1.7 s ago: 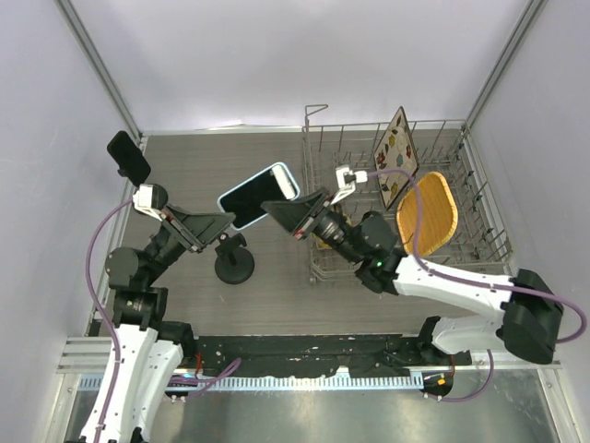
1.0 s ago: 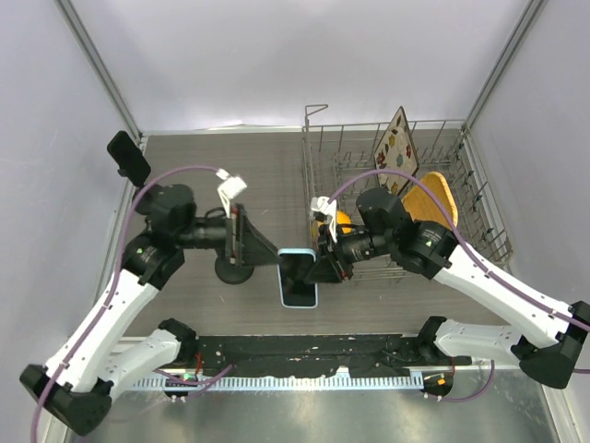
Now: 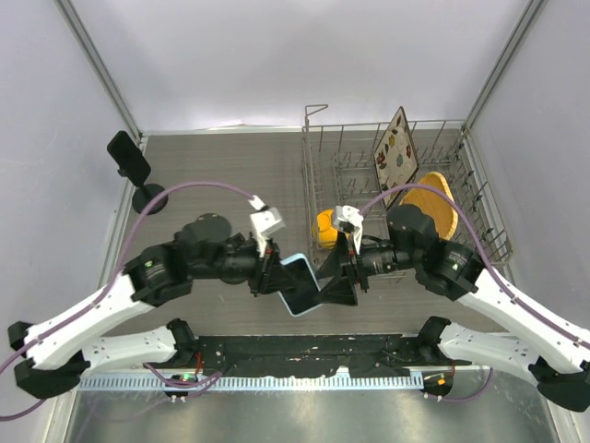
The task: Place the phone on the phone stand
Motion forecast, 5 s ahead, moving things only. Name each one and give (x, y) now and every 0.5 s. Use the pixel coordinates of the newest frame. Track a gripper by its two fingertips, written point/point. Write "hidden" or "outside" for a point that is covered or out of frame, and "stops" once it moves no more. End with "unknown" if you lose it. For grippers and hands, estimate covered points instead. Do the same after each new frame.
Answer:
phone in light blue case: (298, 284) (284, 277) (276, 278) (275, 287) (227, 277) (152, 258) (169, 257) (185, 260) (206, 268) (232, 281) (258, 276)
black round-based phone stand: (233, 258) (233, 258) (233, 258) (233, 258) (233, 258) (233, 258) (233, 258) (233, 258) (233, 258) (236, 260) (246, 269)
robot's left gripper: (297, 278)/(299, 282) (265, 262)/(268, 266) (277, 271)/(279, 275) (276, 270)/(278, 277) (243, 243)/(247, 246) (110, 246)/(112, 246) (175, 239)/(180, 240) (170, 240)/(175, 241) (213, 249)/(217, 251) (213, 251)/(217, 253) (287, 275)/(290, 279)
robot's right gripper: (315, 297)/(315, 275) (291, 294)/(292, 277) (286, 289)/(285, 285) (282, 296)/(281, 294) (278, 274)/(282, 255) (249, 232)/(261, 224) (241, 240)/(253, 230) (241, 245)/(246, 241) (243, 241)/(245, 239) (244, 238)/(244, 237) (259, 240)/(259, 239)

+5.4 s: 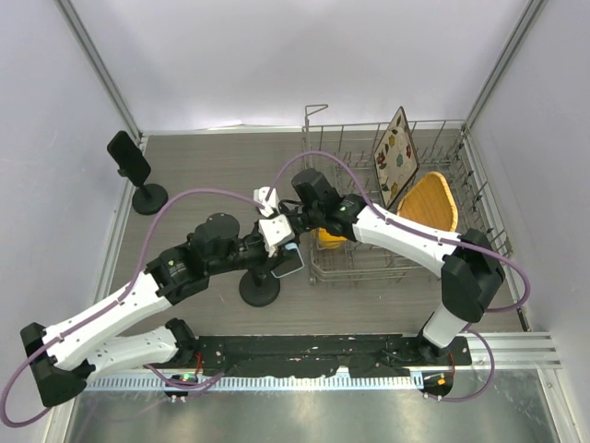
phone in light blue case: (280, 259) (282, 258) (281, 258) (279, 259) (274, 257) (251, 257) hidden hidden (222, 241) (184, 233) (158, 226)
black round-based phone stand: (259, 280) (259, 281) (259, 281) (259, 281) (255, 278) (245, 268) (237, 261) (229, 258) (221, 258) (180, 254) (157, 251)
robot's left gripper: (293, 248)/(295, 253) (294, 243)/(295, 248) (291, 246)/(292, 251) (286, 247)/(288, 252) (284, 246)/(286, 251) (233, 234)/(237, 235) (232, 234)/(237, 235) (222, 222)/(227, 222) (215, 227)/(220, 227) (178, 213)/(184, 212) (139, 202)/(144, 201)
robot's right gripper: (262, 247)/(262, 245) (264, 245)/(264, 243) (264, 251)/(264, 250) (264, 251)/(264, 250) (263, 249)/(263, 248) (250, 235)/(251, 234) (249, 241)/(250, 241) (241, 280)/(257, 266) (263, 276)/(276, 257) (276, 287)/(287, 267) (291, 296)/(299, 274)

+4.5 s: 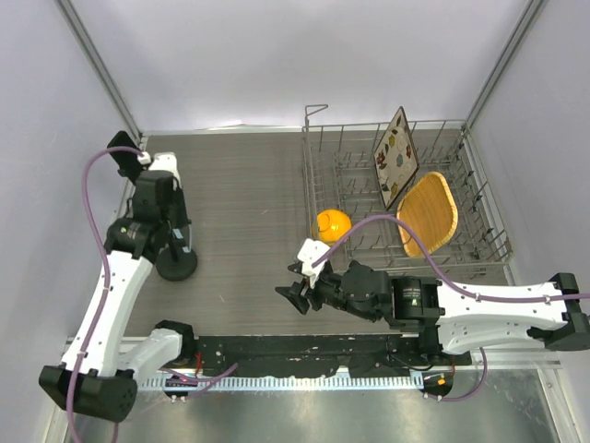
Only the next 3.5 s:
phone in light blue case: (180, 232) (156, 225) (144, 221) (130, 221) stops
black round-based phone stand: (175, 254) (156, 250) (145, 247) (138, 244) (137, 243) (136, 243) hidden (136, 243)
robot's left gripper: (176, 211)/(181, 211) (138, 202)/(143, 201) (141, 206)/(147, 206) (125, 211)/(130, 210) (122, 206)/(127, 206) (101, 216)/(136, 210) (78, 183)/(110, 170) (250, 154)/(285, 170)
robot's right gripper: (277, 288)/(287, 268) (291, 297)/(299, 276) (308, 325)/(310, 301) (319, 341)/(318, 314) (318, 335)/(319, 309) (318, 333)/(319, 308) (313, 331)/(316, 306) (328, 267)/(349, 250)

